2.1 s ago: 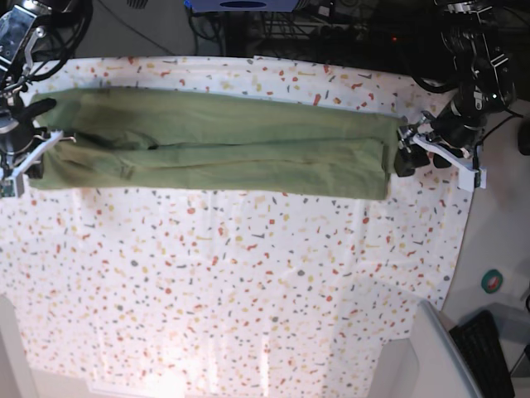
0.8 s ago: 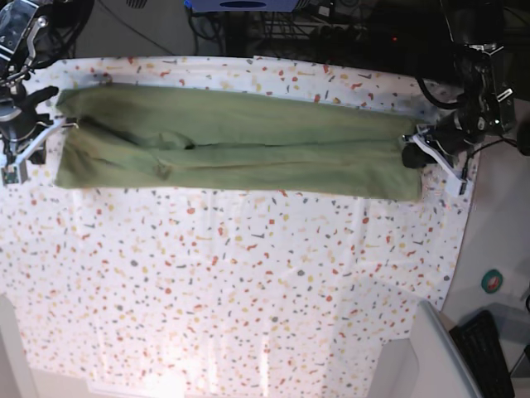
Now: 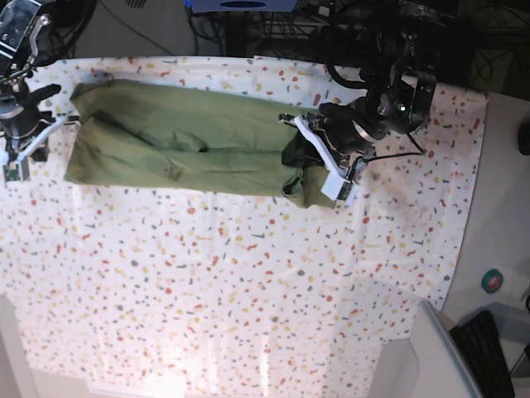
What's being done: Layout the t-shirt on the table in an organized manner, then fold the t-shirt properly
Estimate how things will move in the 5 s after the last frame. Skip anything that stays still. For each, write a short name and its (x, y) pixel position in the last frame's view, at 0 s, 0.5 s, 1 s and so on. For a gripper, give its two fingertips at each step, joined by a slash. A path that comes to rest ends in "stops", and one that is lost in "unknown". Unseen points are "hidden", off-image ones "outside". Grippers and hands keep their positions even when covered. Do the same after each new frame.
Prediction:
robot's left gripper: (292, 165)/(288, 163) (267, 160)/(263, 159) (254, 156)/(250, 155) (253, 157)/(249, 156) (253, 164)/(249, 162) (253, 163)/(249, 162) (252, 161)/(247, 159) (232, 157)/(204, 146) (411, 157)/(411, 157) (495, 110)/(495, 110) (493, 111)/(493, 111)
robot's right gripper: (41, 164)/(40, 164) (41, 164)/(41, 164) (41, 164)/(41, 164) (41, 164)/(41, 164) (41, 164)/(40, 164) (43, 164)/(43, 164) (44, 164)/(44, 164) (44, 164)/(43, 164) (115, 173)/(115, 173) (229, 175)/(203, 191) (231, 173)/(211, 185)

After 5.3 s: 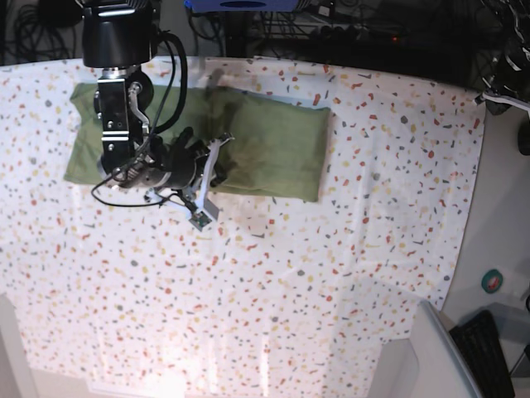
green t-shirt: (195, 142) (195, 142) (195, 142) (195, 142) (194, 143) (193, 143) (192, 143) (192, 143) (173, 142) (149, 148) (150, 154)
robot's left gripper: (494, 111)/(493, 111) (494, 111)/(494, 111) (482, 112)/(482, 112) (350, 156)/(350, 156) (263, 146)/(263, 146) (353, 172)/(353, 172) (415, 153)/(415, 153) (351, 151)/(351, 151) (311, 155)/(311, 155) (256, 142)/(256, 141) (250, 147)/(250, 147)
robot's right gripper: (222, 184)/(220, 184) (221, 192)/(220, 193) (222, 184)/(208, 192) (100, 198)/(73, 202) (46, 139)/(30, 130) (72, 142)/(61, 129) (84, 148)/(74, 136) (105, 148)/(95, 136) (101, 136)/(100, 134) (56, 158)/(55, 157) (81, 184)/(79, 183)

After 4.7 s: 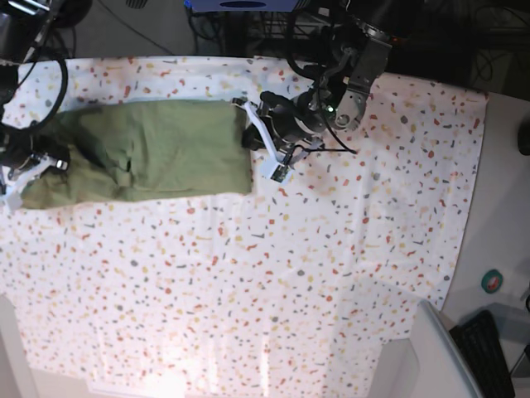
green t-shirt: (142, 153) (156, 155) (175, 157) (188, 156) (190, 156) (192, 155) (192, 155) (192, 151) stops
robot's left gripper: (247, 145)/(247, 145) (251, 148)/(251, 148) (251, 147)/(251, 147) (250, 147)/(250, 147) (251, 148)/(251, 148) (258, 148)/(258, 148) (347, 133)/(346, 133) (383, 137)/(383, 137) (383, 137)/(383, 137) (390, 139)/(390, 139) (376, 152)/(376, 152)
robot's right gripper: (62, 171)/(60, 170) (104, 181)/(101, 180) (153, 173)/(150, 173) (188, 169)/(185, 169) (207, 166)/(204, 166) (202, 162)/(199, 162) (202, 165)/(199, 165) (228, 160)/(209, 159) (260, 185)/(239, 187) (222, 134)/(221, 134) (255, 140)/(255, 140)

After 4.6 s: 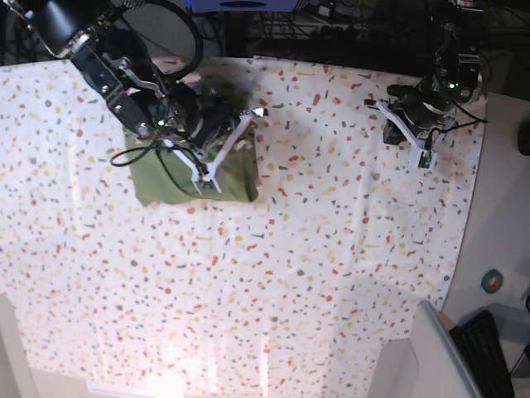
green t-shirt: (193, 147) (193, 147) (193, 147) (193, 147) (187, 149) (197, 153) (213, 138) (219, 133) (220, 139) (213, 133) (213, 132)
robot's left gripper: (387, 142)/(386, 142) (371, 156)/(371, 156) (325, 163)/(284, 161) (277, 152)/(236, 142) (249, 155)/(210, 148) (233, 148)/(230, 147) (260, 158)/(258, 154) (260, 188)/(260, 184) (218, 183)/(219, 179) (207, 171)/(208, 166) (209, 184)/(215, 169)
robot's right gripper: (233, 136)/(233, 136) (249, 150)/(248, 150) (148, 174)/(147, 174) (109, 178)/(109, 178) (107, 181)/(107, 181) (75, 185)/(75, 185) (66, 178)/(65, 178) (65, 162)/(65, 162) (65, 158)/(65, 158) (65, 163)/(65, 163) (65, 165)/(65, 165)

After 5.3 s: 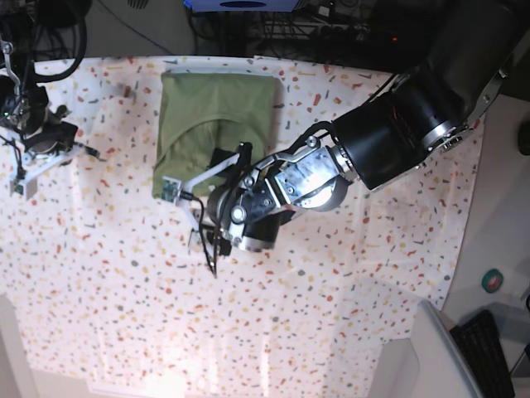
robot's left gripper: (203, 219)/(213, 178) (255, 197)/(255, 196) (243, 116)/(243, 116) (237, 115)/(237, 115) (340, 138)/(340, 138) (454, 101)/(453, 101) (451, 100)/(451, 100) (450, 95)/(450, 95) (450, 94)/(450, 94) (449, 93)/(449, 93) (446, 71)/(446, 71)
robot's right gripper: (65, 164)/(65, 164) (133, 143)/(133, 143) (171, 124)/(171, 124) (163, 113)/(162, 113) (159, 140)/(159, 140) (178, 125)/(178, 125) (169, 129)/(169, 129) (185, 99)/(185, 99) (187, 94)/(187, 94) (173, 95)/(173, 95) (125, 79)/(125, 79)

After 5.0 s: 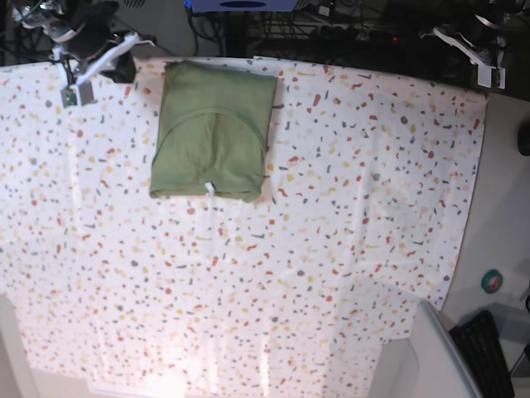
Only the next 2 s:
robot's left gripper: (446, 71)/(446, 71) outside outside outside outside
robot's right gripper: (125, 79)/(125, 79) outside outside outside outside

